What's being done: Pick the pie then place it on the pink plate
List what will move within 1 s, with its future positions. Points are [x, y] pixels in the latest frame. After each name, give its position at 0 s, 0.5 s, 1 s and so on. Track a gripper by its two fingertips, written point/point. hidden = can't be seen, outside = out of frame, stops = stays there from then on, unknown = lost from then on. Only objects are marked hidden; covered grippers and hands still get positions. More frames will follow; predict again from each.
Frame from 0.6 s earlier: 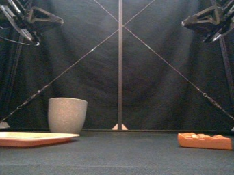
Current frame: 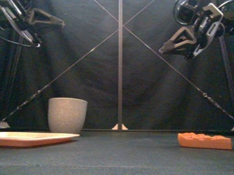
right gripper: [159, 50]/[161, 52] [160, 24]/[158, 52] outside

